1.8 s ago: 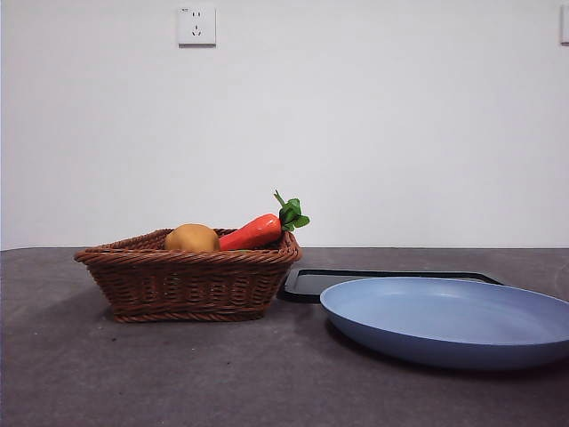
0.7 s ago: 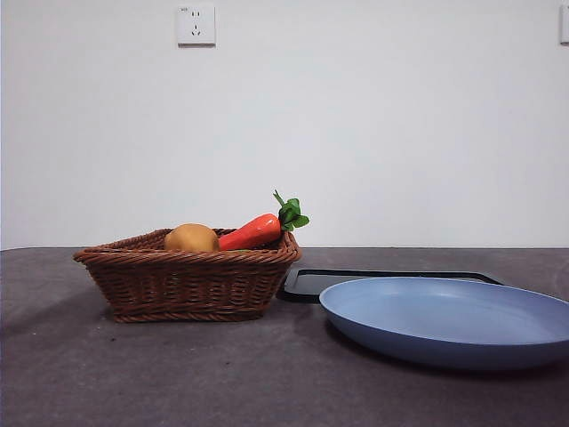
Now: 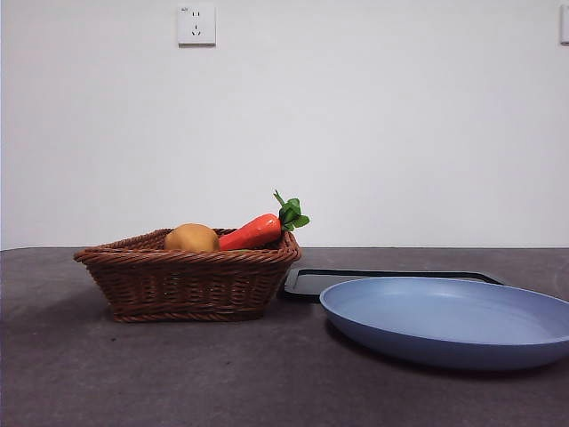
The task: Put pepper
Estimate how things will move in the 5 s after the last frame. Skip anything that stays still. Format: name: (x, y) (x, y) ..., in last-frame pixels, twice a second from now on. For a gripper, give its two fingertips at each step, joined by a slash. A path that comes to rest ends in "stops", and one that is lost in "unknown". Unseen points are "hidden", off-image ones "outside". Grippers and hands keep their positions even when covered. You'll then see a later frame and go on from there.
blue plate: (453, 322) (453, 322) (453, 322) (453, 322) (453, 322) (451, 323) (456, 302) (468, 220) (477, 124) (480, 118) (480, 118)
left gripper: outside outside outside outside outside outside outside (88, 95)/(126, 71) (178, 213)/(215, 211) (187, 275)/(217, 274) (190, 285)/(210, 283)
right gripper: outside outside outside (550, 220)/(567, 222) (534, 289)/(567, 292) (539, 318)/(564, 324) (553, 292)/(565, 301) (561, 260)/(567, 270) outside outside outside

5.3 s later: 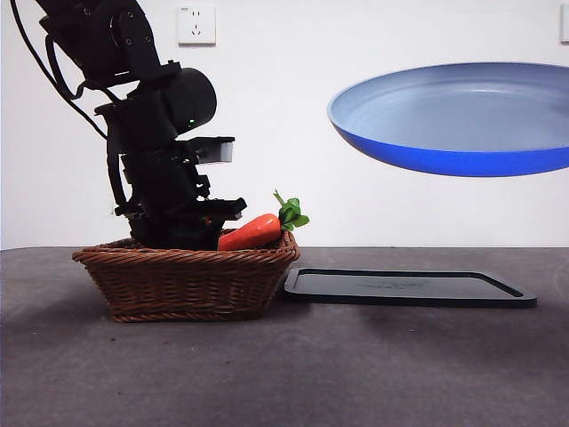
blue plate: (480, 118) (478, 121) (411, 189) (410, 200) (414, 204) (411, 208) (408, 241) (406, 272) stops
green pepper: hidden (216, 201) (339, 55) (392, 149) (390, 181) (394, 193) (400, 230) (400, 262) stops
left gripper: (193, 285)/(205, 283) (196, 213)/(208, 212) (313, 85)/(333, 70) (359, 178)/(381, 169) (350, 184)/(377, 175) (343, 162)/(374, 152) outside outside outside outside outside
right gripper: outside outside (503, 189)/(512, 198) (506, 199)/(516, 207) (512, 200)/(522, 208) (503, 205)/(511, 213) (485, 241)/(492, 249) (477, 268)/(493, 277) (510, 149)/(534, 159) outside outside

